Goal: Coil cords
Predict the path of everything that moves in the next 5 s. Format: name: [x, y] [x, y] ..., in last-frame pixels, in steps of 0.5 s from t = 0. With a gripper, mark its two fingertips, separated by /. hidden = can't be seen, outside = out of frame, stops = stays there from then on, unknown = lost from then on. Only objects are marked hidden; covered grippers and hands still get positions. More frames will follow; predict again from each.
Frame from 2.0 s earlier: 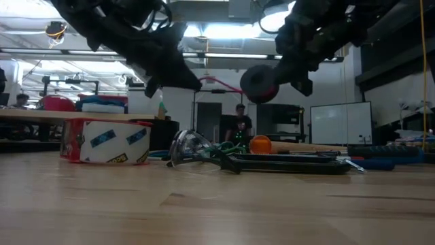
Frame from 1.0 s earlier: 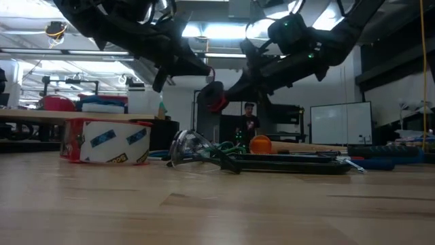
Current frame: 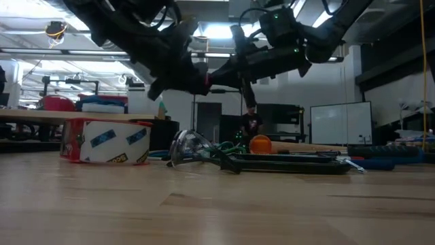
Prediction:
spool of red wire: [200, 77] [210, 65] [219, 53] [225, 46] [225, 46] [224, 46] [225, 46] [226, 45] [227, 44] [236, 66] [277, 89]
robot's left gripper: [208, 92]/[208, 92] [202, 92]/[202, 92] [208, 72]/[208, 72] [212, 62]/[212, 62] [212, 63]/[216, 56] [213, 60]/[214, 59] [214, 60]/[214, 60] [215, 57]/[215, 57] [215, 57]/[215, 57] [215, 75]/[215, 75] [255, 107]/[255, 107]
robot's right gripper: [207, 80]/[207, 80] [215, 69]/[215, 69] [228, 54]/[228, 55] [231, 52]/[231, 52] [229, 53]/[229, 54] [229, 53]/[229, 54] [229, 52]/[227, 58] [231, 50]/[228, 59] [232, 54]/[229, 62] [234, 59]/[232, 66] [235, 57]/[233, 64]

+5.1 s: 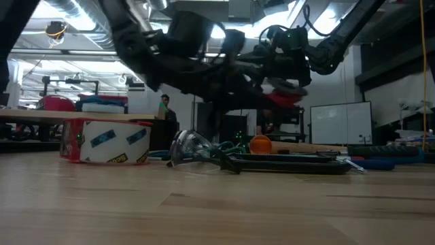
spool of red wire: [286, 93] [279, 137] [275, 142] [273, 144] stops
robot's left gripper: [267, 106]/[267, 106] [259, 148]/[259, 148] [245, 163]/[246, 162] [240, 168]/[247, 162] [244, 157]/[249, 150] [246, 70]/[249, 63] [177, 8]/[178, 2] outside [103, 17]/[101, 11] [106, 37]/[103, 32] [108, 44]/[105, 39]
robot's right gripper: [235, 57]/[233, 64] [235, 57]/[233, 64] [235, 57]/[233, 64] [235, 57]/[233, 64] [236, 56]/[234, 63] [250, 19]/[246, 27] outside outside outside outside [332, 8]/[329, 16]

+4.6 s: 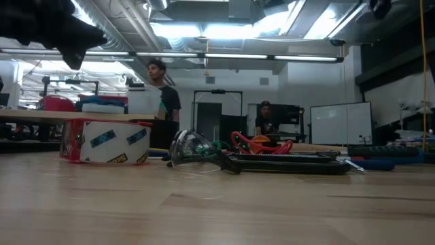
robot's left gripper: [107, 41]/[104, 35] [109, 42]/[105, 36] [110, 45]/[106, 40] [104, 41]/[99, 36] [104, 41]/[99, 36] [104, 41]/[99, 36] [103, 46]/[98, 42] [99, 64]/[94, 59] [91, 82]/[86, 78] stops
robot's right gripper: outside [329, 15]/[326, 22] [323, 26]/[320, 33] [315, 45]/[312, 52] [316, 58]/[313, 64] [324, 66]/[320, 71] [329, 79]/[325, 84] [330, 88]/[327, 92] [331, 89]/[327, 94] [336, 70]/[332, 75] [347, 36]/[342, 42]

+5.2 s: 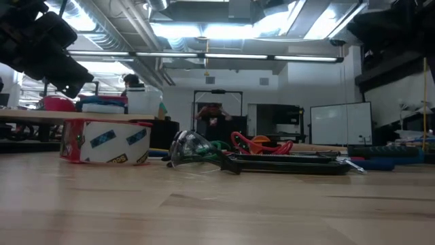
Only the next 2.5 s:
robot's right gripper: [353, 23]/[347, 30] [352, 29]/[346, 36] [352, 33]/[346, 40] stops

